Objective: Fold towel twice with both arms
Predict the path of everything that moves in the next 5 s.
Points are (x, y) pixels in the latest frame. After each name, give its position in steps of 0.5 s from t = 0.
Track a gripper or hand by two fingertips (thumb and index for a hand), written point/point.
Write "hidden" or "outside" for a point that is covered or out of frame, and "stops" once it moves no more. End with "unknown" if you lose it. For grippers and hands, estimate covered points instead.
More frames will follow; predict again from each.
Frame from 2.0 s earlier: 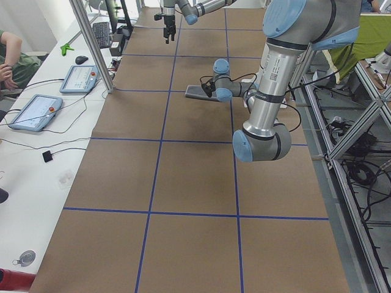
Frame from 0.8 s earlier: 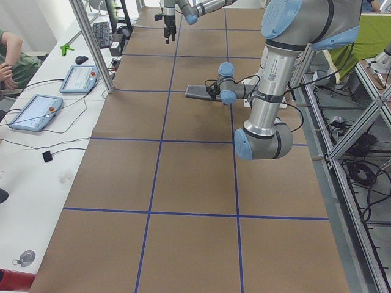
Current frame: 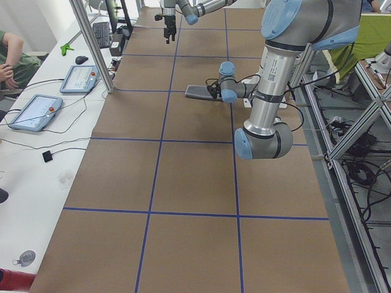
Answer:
grey towel: (203, 93) (203, 93) (202, 92) (200, 92) (197, 92) (194, 93) (191, 93) stops
hand on the left: (11, 67)/(13, 71) (25, 56)/(28, 61) (38, 50)/(42, 54) (51, 49)/(55, 52) (64, 47)/(69, 50) (69, 48)/(74, 49) stops
hand on the right: (15, 84)/(18, 88) (30, 71)/(30, 76) (40, 59)/(38, 63) (41, 45)/(38, 45) (42, 32)/(38, 28) (43, 26)/(39, 21) (43, 24)/(39, 19) (42, 24)/(38, 19) (40, 25)/(37, 20) (40, 27)/(36, 22) (40, 29)/(36, 24)
robot's left gripper: (224, 99)/(222, 96) (223, 95)/(223, 95) (221, 85)/(221, 85) (209, 82)/(208, 82) (198, 84)/(198, 84) (194, 85)/(194, 85) (189, 87)/(188, 87) (186, 89)/(186, 89) (184, 89)/(184, 89) (183, 89)/(180, 87) (185, 91)/(176, 81)

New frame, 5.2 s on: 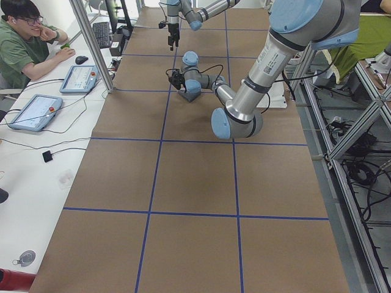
hand on the right: (40, 29)/(35, 25) (40, 30)/(36, 26) (40, 30)/(36, 26) (40, 30)/(36, 26) (40, 30)/(36, 26) (41, 31)/(39, 27) (42, 31)/(41, 27) (43, 30)/(42, 26) (44, 27)/(42, 23) (45, 23)/(42, 19) (47, 20)/(44, 15)
robot's left gripper: (186, 91)/(176, 81) (185, 90)/(175, 81) (180, 94)/(171, 84) (175, 93)/(166, 83) (161, 89)/(152, 78) (150, 97)/(147, 85) (147, 117)/(150, 106) (151, 135)/(154, 120) (153, 169)/(161, 152) (160, 203)/(168, 185) (164, 215)/(174, 194)
robot's right gripper: (173, 50)/(178, 47) (173, 51)/(177, 47) (172, 51)/(177, 47) (170, 49)/(175, 45) (166, 41)/(171, 38) (164, 29)/(168, 25) (168, 15)/(170, 10) (174, 2)/outside (181, 2)/outside outside outside

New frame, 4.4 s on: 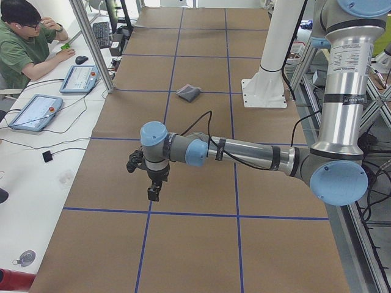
hand on the right: (45, 24)/(41, 20) (47, 21)/(43, 16) (49, 18)/(46, 12) (50, 22)/(47, 17) (51, 28)/(48, 24) (52, 31)/(49, 27) (52, 28)/(49, 23) (52, 24)/(49, 19) (53, 27)/(51, 23) (54, 34)/(54, 33) (54, 40)/(56, 43)
robot's left gripper: (157, 199)/(165, 181) (165, 213)/(174, 193) (170, 210)/(179, 189) (173, 211)/(180, 190) (170, 212)/(177, 190) (169, 210)/(176, 189) (169, 209)/(176, 188) (169, 209)/(176, 187) (171, 211)/(177, 190) (172, 215)/(179, 193) (173, 215)/(179, 194)
robot's right gripper: (183, 0)/outside outside outside outside (195, 1)/outside (192, 3)/outside stops

